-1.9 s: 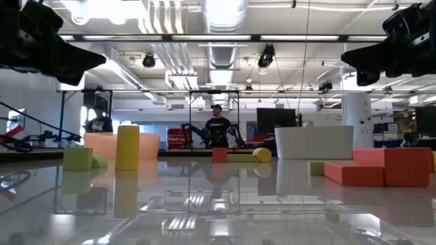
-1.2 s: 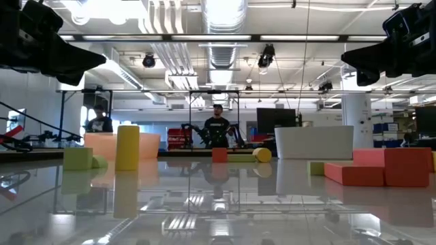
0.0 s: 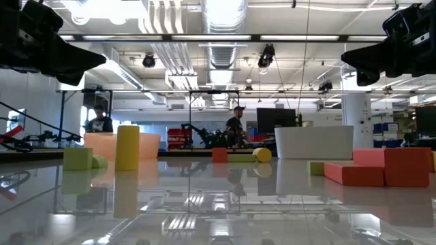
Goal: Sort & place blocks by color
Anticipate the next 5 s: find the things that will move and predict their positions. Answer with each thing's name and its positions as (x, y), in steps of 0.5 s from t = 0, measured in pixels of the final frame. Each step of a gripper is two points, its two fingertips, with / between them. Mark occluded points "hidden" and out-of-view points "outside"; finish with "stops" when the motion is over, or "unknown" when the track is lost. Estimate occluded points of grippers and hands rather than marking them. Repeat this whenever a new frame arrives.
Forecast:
robot's left gripper: (103, 66)/(103, 66) (103, 66)/(103, 66) (103, 65)/(103, 65) (97, 0)/(97, 0) outside outside outside stops
robot's right gripper: (343, 71)/(341, 72) (343, 71)/(341, 72) (343, 71)/(342, 72) (339, 70)/(338, 72) (334, 39)/(333, 41) (319, 21)/(318, 22) (294, 19)/(294, 21) (264, 32)/(264, 33) (248, 68)/(248, 69) (240, 106)/(241, 105) (239, 141)/(239, 138)

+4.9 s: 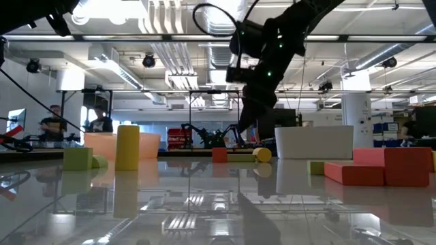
flat green block: (242, 158) (242, 158) (242, 158) (241, 150) (229, 139) (199, 124) (170, 110) (150, 105) (140, 117) hidden hidden
robot's right gripper: (238, 134)/(238, 132) (239, 160)/(239, 155) (238, 160)/(239, 157) (238, 157)/(239, 155) (237, 126)/(237, 125) (203, 97)/(206, 97) (168, 103)/(171, 102) (147, 98)/(152, 99) (138, 115)/(143, 116) (137, 119)/(145, 121) (139, 89)/(145, 91)

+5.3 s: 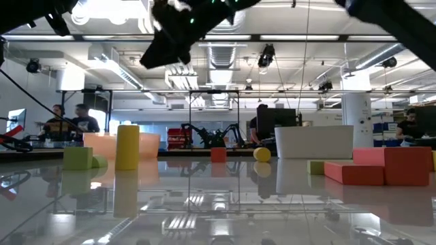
yellow cylinder block: (127, 148) (127, 148) (127, 148) (127, 148) (127, 148) (127, 148) (127, 148) (127, 148) (125, 137) (116, 96) hidden
robot's left gripper: outside outside outside (172, 19)/(172, 19) (148, 66)/(148, 66) (131, 98)/(130, 96) (136, 117)/(132, 114) (137, 135)/(131, 137) (135, 134)/(133, 135) (111, 66)/(108, 61) outside
robot's right gripper: (146, 60)/(150, 64) (192, 39)/(194, 44) (257, 26)/(255, 30) (285, 3)/(282, 6) (286, 1)/(284, 3) (286, 1)/(284, 4) (286, 2)/(284, 5) (287, 2)/(284, 5) (287, 2)/(284, 5) (286, 8)/(284, 10) (286, 8)/(284, 10)

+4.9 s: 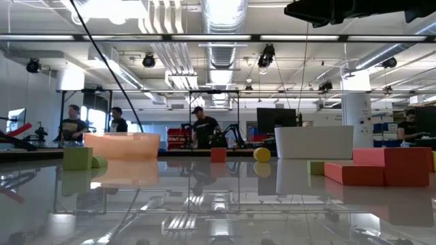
robot's left gripper: outside outside outside outside outside (106, 38)/(104, 31) (182, 2)/(182, 3) (155, 9)/(156, 10) (144, 3)/(143, 4) outside outside
robot's right gripper: (286, 8)/(284, 10) (286, 7)/(284, 9) (286, 7)/(284, 10) (286, 7)/(284, 10) (286, 7)/(284, 10) (283, 13)/(281, 18) (253, 43)/(256, 48) (252, 83)/(258, 84) (221, 104)/(238, 106) (211, 137)/(234, 136) (208, 155)/(230, 152)

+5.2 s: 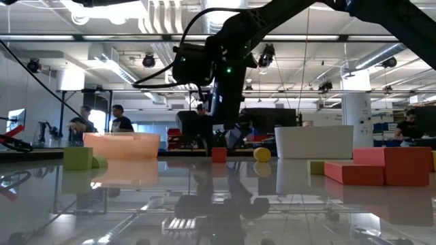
red rectangular block: (219, 155) (224, 135) (244, 96) (286, 98) (305, 112) hidden hidden hidden hidden hidden hidden
robot's left gripper: outside outside (138, 3)/(140, 3) outside outside outside (138, 0)/(143, 2) (148, 11)/(154, 11) (155, 19)/(161, 19) (156, 14)/(162, 14) outside
robot's right gripper: (210, 155)/(228, 153) (213, 152)/(223, 151) (242, 88)/(245, 89) (286, 94)/(286, 96) (302, 119)/(302, 119) (293, 141)/(293, 141) (291, 136)/(293, 136) (283, 93)/(287, 96) (267, 85)/(272, 89) (262, 96)/(271, 99) (265, 118)/(277, 121)

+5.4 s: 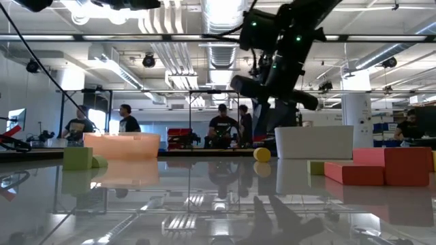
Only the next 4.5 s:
yellow cylinder block: (262, 154) (262, 154) (262, 154) (260, 154) (255, 130) (237, 78) (231, 54) (228, 51) (227, 53) (225, 56)
robot's left gripper: (151, 3)/(157, 4) (147, 9)/(154, 11) (147, 9)/(154, 11) (148, 10)/(155, 12) (165, 8)/(170, 7) (192, 10)/(191, 1) (205, 43)/(212, 29) (219, 39)/(227, 24) (228, 39)/(233, 32) (227, 41)/(231, 36)
robot's right gripper: (255, 131)/(267, 132) (254, 142)/(268, 141) (253, 152)/(271, 150) (259, 163)/(272, 162) (262, 139)/(266, 137) (239, 70)/(238, 72) (229, 58)/(229, 60) stops

